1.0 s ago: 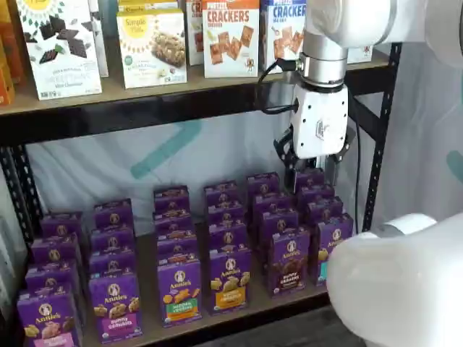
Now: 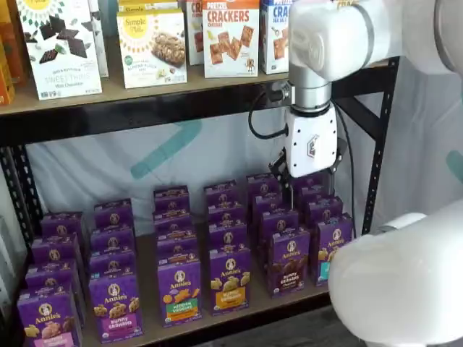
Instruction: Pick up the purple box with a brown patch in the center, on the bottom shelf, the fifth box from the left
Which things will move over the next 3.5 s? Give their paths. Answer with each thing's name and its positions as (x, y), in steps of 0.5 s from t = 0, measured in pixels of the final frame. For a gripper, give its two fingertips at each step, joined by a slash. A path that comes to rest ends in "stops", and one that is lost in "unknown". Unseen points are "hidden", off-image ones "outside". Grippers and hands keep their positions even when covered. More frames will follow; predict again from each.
white gripper with black fingers: (290, 207)/(331, 196) (284, 218)/(320, 205) (277, 232)/(313, 219) (273, 240)/(309, 228) (273, 244)/(307, 234) (272, 248)/(306, 239) (275, 252)/(307, 244) (276, 251)/(306, 243)

